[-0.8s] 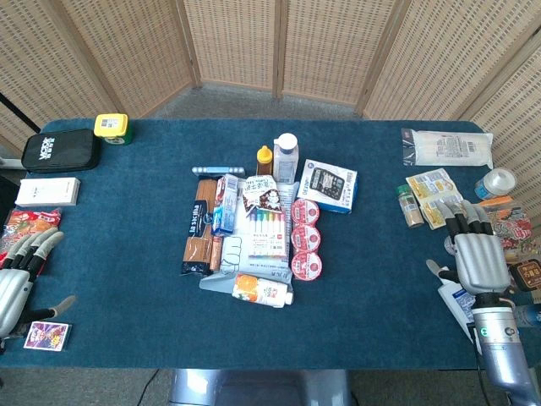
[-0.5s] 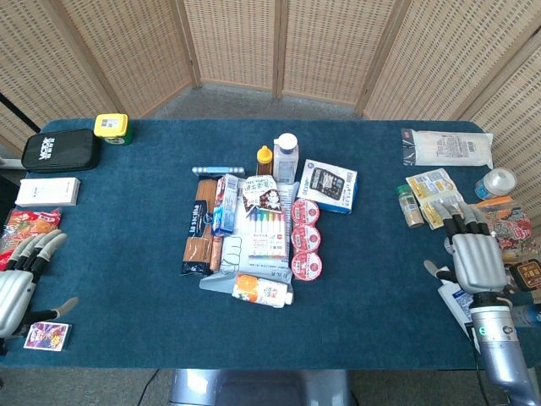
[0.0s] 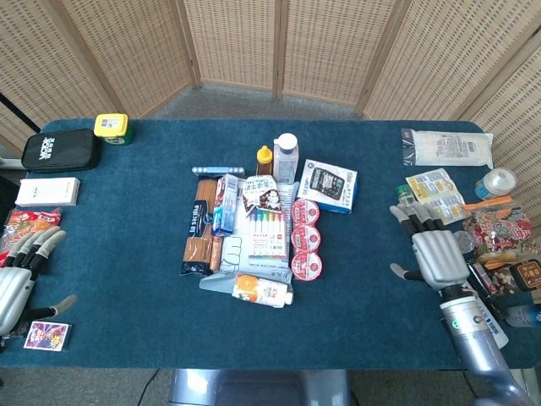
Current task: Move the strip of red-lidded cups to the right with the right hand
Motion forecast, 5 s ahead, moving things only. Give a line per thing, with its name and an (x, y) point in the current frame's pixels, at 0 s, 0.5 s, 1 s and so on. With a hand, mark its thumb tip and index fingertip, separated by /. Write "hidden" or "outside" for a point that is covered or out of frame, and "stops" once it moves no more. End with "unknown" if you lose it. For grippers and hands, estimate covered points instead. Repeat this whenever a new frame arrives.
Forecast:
strip of red-lidded cups: (305, 239) (305, 239) (305, 239) (305, 239) (305, 239) (305, 239) (306, 239) (321, 229) (337, 216) (341, 212) (341, 212)
left robot hand: (75, 297)/(65, 233) (70, 297)/(59, 233) (67, 296)/(55, 232) (66, 297)/(55, 232) (66, 296)/(55, 233) (66, 297)/(54, 234) (66, 298)/(54, 234) (67, 297)/(56, 233) (68, 297)/(56, 232) (67, 298)/(54, 234) (65, 300)/(52, 235)
right robot hand: (391, 266)/(391, 208) (348, 277)/(334, 224) (314, 288)/(287, 241) (316, 298)/(284, 257) (323, 298)/(289, 256) (320, 302)/(285, 260) (321, 304)/(285, 263) (345, 295)/(312, 252) (361, 277)/(337, 230) (354, 256)/(337, 208) (342, 239)/(331, 193)

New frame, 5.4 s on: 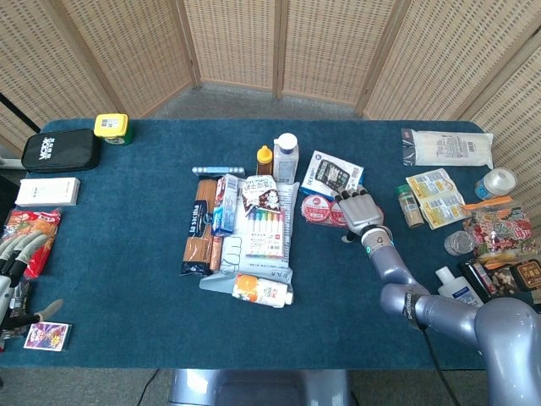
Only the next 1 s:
strip of red-lidded cups: (341, 212) (346, 221) (354, 209)
right robot hand: (343, 239)/(334, 195) (346, 235)/(340, 196) (353, 226)/(347, 180)

